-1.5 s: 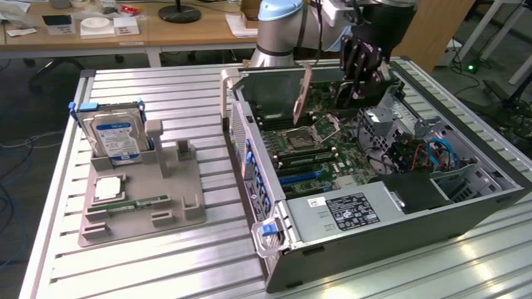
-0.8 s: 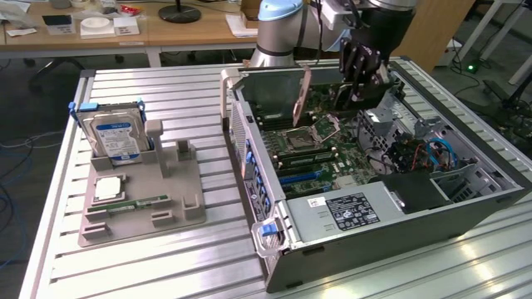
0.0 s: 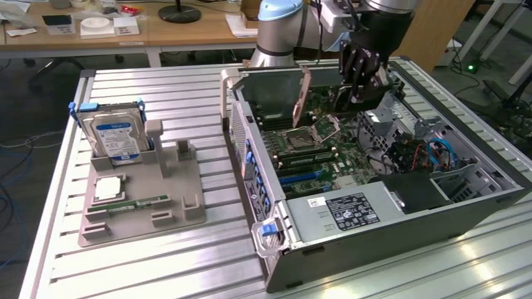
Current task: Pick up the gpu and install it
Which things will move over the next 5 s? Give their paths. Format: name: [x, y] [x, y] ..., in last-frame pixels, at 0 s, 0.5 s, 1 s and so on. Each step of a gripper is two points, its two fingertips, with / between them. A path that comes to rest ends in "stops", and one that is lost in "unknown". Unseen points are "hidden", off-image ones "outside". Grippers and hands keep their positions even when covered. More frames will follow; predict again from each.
graphics card: [342, 96] [341, 97] [340, 98] [340, 99] [339, 100] [338, 101] [337, 104] [335, 106] [333, 109] [330, 113] [327, 116]
gripper: [344, 102]/[348, 109] [344, 103]/[348, 110] [344, 104]/[348, 111] [344, 105]/[347, 111] [343, 108]/[347, 114] [343, 109]/[346, 116] [342, 110]/[346, 116] [340, 113]/[344, 120] [338, 116]/[342, 122] [334, 119]/[338, 126] [331, 122]/[334, 129]

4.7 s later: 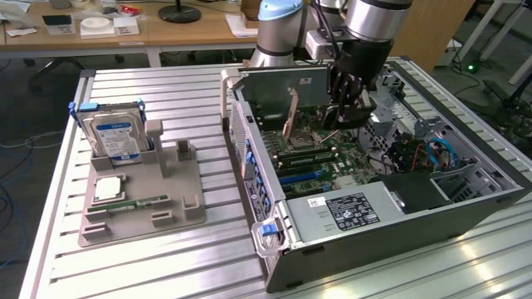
graphics card: [328, 115] [326, 118] [323, 121] [320, 124] [319, 126] [317, 128] [316, 130] [315, 132] [313, 134] [312, 136] [310, 140]
gripper: [332, 121]/[336, 127] [329, 123]/[333, 130] [325, 126]/[329, 133] [323, 128]/[327, 135] [323, 130]/[326, 137] [322, 132]/[326, 139] [319, 134]/[323, 141] [319, 136]/[323, 143] [320, 138]/[323, 145] [318, 140]/[322, 147] [316, 142]/[319, 149]

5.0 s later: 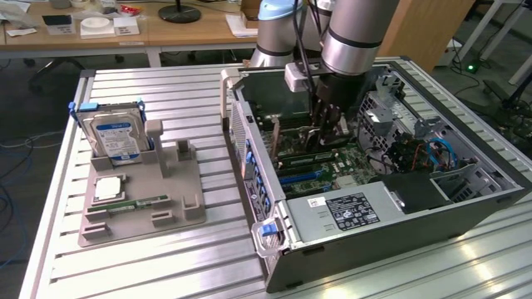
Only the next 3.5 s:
graphics card: [310, 140] [309, 141] [308, 143] [305, 146] [304, 149] [304, 151] stops
gripper: [316, 142]/[319, 149] [314, 144]/[318, 151] [314, 146]/[317, 153] [310, 149]/[314, 156] [310, 151]/[313, 158] [310, 154]/[313, 161] stops

